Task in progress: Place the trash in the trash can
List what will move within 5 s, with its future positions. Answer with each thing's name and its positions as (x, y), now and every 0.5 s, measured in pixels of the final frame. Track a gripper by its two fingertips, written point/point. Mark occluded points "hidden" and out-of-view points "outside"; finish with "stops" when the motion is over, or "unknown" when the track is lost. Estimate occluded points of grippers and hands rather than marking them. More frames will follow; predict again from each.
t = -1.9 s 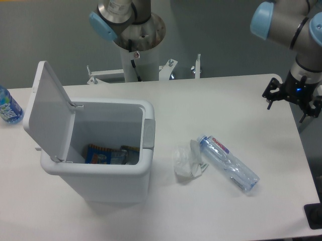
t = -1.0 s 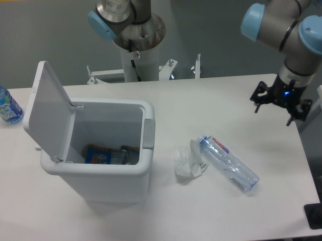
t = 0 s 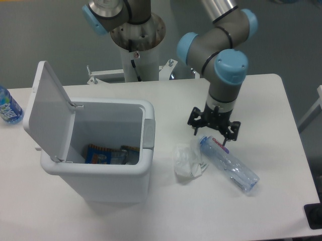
crumpled white plastic wrapper: (190, 161) (190, 161) (190, 161) (188, 162) (193, 171) (202, 179) (200, 169) (174, 156) (136, 147) (113, 145) (118, 155)
gripper: (222, 142)/(196, 133) (208, 152)/(184, 141) (198, 156)/(186, 150) (194, 154)/(194, 154) (200, 167)/(200, 167) (217, 174)/(217, 174) (221, 159)/(221, 159) (187, 144)/(187, 144) (154, 138)/(154, 138) (133, 137)/(123, 134) (149, 138)/(111, 124)

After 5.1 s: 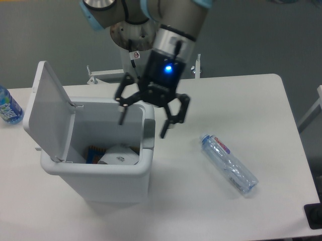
clear plastic bottle with red label: (229, 164) (229, 164) (229, 164) (229, 164) (229, 164) (229, 164) (229, 164) (227, 165) (223, 166) (216, 169) (216, 168)
gripper: (159, 137)/(121, 124) (231, 127)/(197, 122) (269, 141)/(239, 143) (264, 154)/(239, 162) (259, 166)/(235, 177) (254, 169)/(231, 182) (254, 169)/(232, 182) (253, 174)/(234, 186) (245, 178)/(233, 187) (236, 185)/(223, 194) (233, 185)/(220, 193)

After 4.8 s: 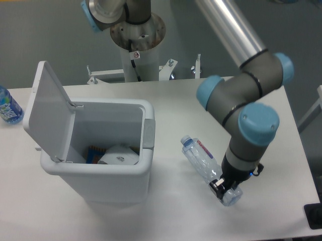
clear plastic bottle with red label: (211, 171) (222, 164) (204, 160) (172, 158) (139, 156) (125, 163) (116, 160) (107, 156) stops
gripper: (232, 187)/(219, 195) (248, 180)/(234, 189) (258, 163)/(243, 168) (231, 160)/(212, 161) (157, 176)/(135, 175) (145, 183)/(121, 181) (154, 179)/(115, 175) (177, 176)/(139, 174) (238, 163)/(204, 163) (283, 146)/(249, 146) (287, 126)/(253, 127)

